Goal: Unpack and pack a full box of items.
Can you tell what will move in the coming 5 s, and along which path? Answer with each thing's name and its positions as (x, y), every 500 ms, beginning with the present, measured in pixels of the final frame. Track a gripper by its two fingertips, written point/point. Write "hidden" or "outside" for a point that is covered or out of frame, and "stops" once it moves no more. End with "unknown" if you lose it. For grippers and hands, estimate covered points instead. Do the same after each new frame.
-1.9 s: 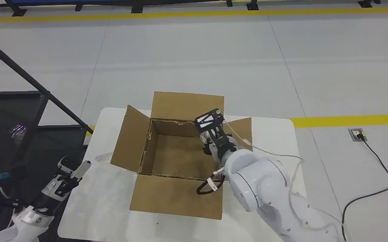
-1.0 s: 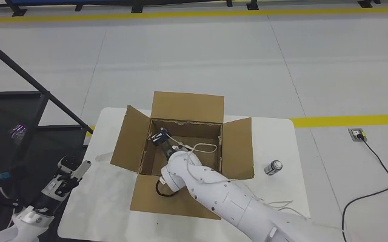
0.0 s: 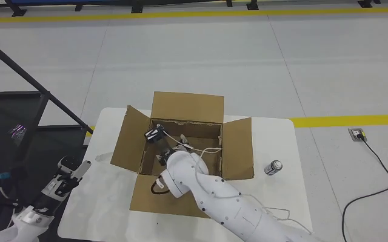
dark bottle with white cap: (273, 168) hidden (273, 168) (273, 168) (263, 163) (237, 153) (210, 143) hidden hidden hidden hidden
robot's left gripper: (73, 158)/(89, 163) (73, 158)/(89, 163) (73, 158)/(89, 163) (73, 158)/(89, 163) (73, 158)/(89, 163) (73, 158)/(89, 163) (73, 158)/(89, 163) (73, 158)/(89, 163) (73, 158)/(89, 163) (74, 156)/(94, 161) (76, 155)/(97, 160)
robot's right gripper: (156, 158)/(187, 138) (212, 149)/(253, 136) (267, 157)/(305, 159) (261, 167)/(295, 167) (272, 164)/(281, 165) (281, 128)/(291, 129) (212, 132)/(222, 128) (191, 152)/(199, 147) (192, 154)/(201, 149) (188, 153)/(202, 145) (193, 158)/(207, 150)

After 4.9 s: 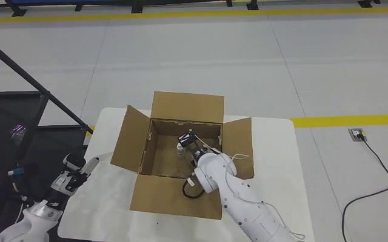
robot's left gripper: (77, 155)/(98, 159) (76, 155)/(96, 160) (91, 150)/(114, 157) (112, 148)/(135, 157) (128, 148)/(153, 160) (143, 152)/(169, 165) (147, 153)/(172, 164) (136, 148)/(161, 158) (113, 172)/(133, 187) (128, 195)/(137, 213) (141, 200)/(146, 218)
robot's right gripper: (193, 157)/(206, 149) (189, 160)/(211, 148) (186, 155)/(219, 139) (204, 156)/(237, 140) (243, 137)/(266, 140) (228, 151)/(238, 148) (196, 161)/(208, 151) (187, 164)/(204, 155) (184, 161)/(202, 151) (190, 150)/(209, 140) (196, 141)/(215, 137)

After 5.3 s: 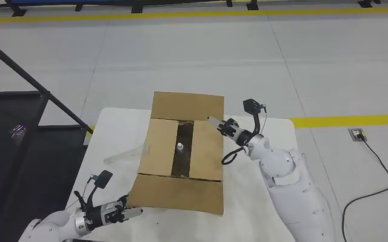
robot's left gripper: (141, 195)/(141, 212) (141, 188)/(134, 204) (141, 175)/(138, 186) (140, 164)/(148, 170) (145, 161)/(159, 166) (149, 161)/(164, 167) (150, 161)/(166, 167) (124, 156)/(139, 158) (102, 163)/(116, 158) (104, 164)/(114, 155) (123, 171)/(116, 151)
robot's right gripper: (208, 118)/(227, 124) (211, 101)/(232, 112) (210, 96)/(225, 110) (222, 97)/(225, 110) (230, 106)/(225, 117) (221, 124)/(220, 136) (214, 135)/(215, 149) (212, 136)/(216, 148) (208, 136)/(213, 148) stops

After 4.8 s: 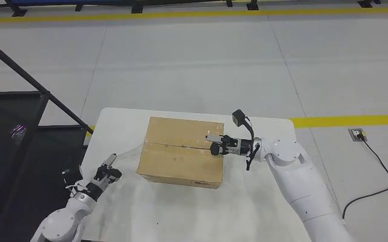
clear tape strip: (124, 154) (123, 153) (117, 149) (111, 140) (113, 132) (121, 127) (133, 126) (144, 129) (153, 135) (161, 140) (168, 142)
robot's left gripper: (117, 172)/(114, 154) (131, 165)/(121, 145) (127, 149)/(113, 131) (117, 138)/(104, 125) (122, 133)/(114, 122) (130, 131)/(131, 122) (147, 132)/(156, 125) (157, 136)/(170, 129) (163, 137)/(178, 133) (163, 135)/(177, 131) (131, 138)/(135, 130)
robot's right gripper: (207, 136)/(212, 148) (207, 136)/(212, 148) (207, 136)/(212, 148) (207, 136)/(212, 148) (207, 136)/(212, 148) (207, 136)/(212, 148) (207, 136)/(212, 148) (207, 136)/(212, 148) (207, 136)/(212, 148) (211, 135)/(215, 145) (208, 131)/(214, 140)

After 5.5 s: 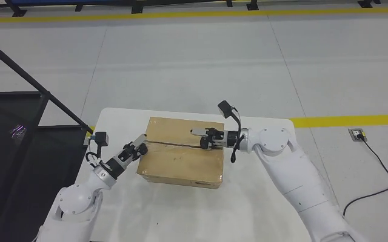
cardboard box: (182, 152) (182, 152) (184, 152) (188, 152) (189, 152) (189, 152) (189, 152) (189, 152) (189, 152) (189, 152) (192, 154)
clear tape strip: (174, 144) (175, 145) (177, 145) (180, 147) (181, 147) (181, 147) (181, 147) (181, 147) (181, 147) (181, 147) (185, 148)
robot's left gripper: (143, 145)/(145, 135) (135, 142)/(132, 130) (134, 152)/(131, 138) (144, 157)/(135, 140) (139, 158)/(128, 141) (121, 160)/(105, 145) (120, 162)/(104, 146) (124, 160)/(110, 144) (127, 159)/(114, 143) (129, 160)/(117, 143) (130, 161)/(118, 145)
robot's right gripper: (192, 130)/(202, 142) (186, 131)/(198, 143) (175, 133)/(189, 144) (164, 133)/(179, 145) (149, 136)/(166, 147) (137, 137)/(157, 148) (132, 138)/(152, 150) (146, 140)/(165, 149) (165, 134)/(181, 145) (180, 132)/(193, 144) (194, 134)/(207, 146)

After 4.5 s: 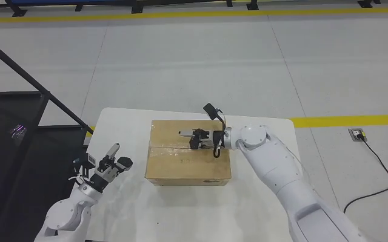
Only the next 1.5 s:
cardboard box: (189, 152) (192, 154) (196, 155) (199, 156)
clear tape strip: (181, 147) (185, 148) (189, 149) (192, 150)
robot's right gripper: (180, 132)/(193, 144) (194, 134)/(207, 146) (207, 136)/(219, 150) (222, 133)/(230, 149)

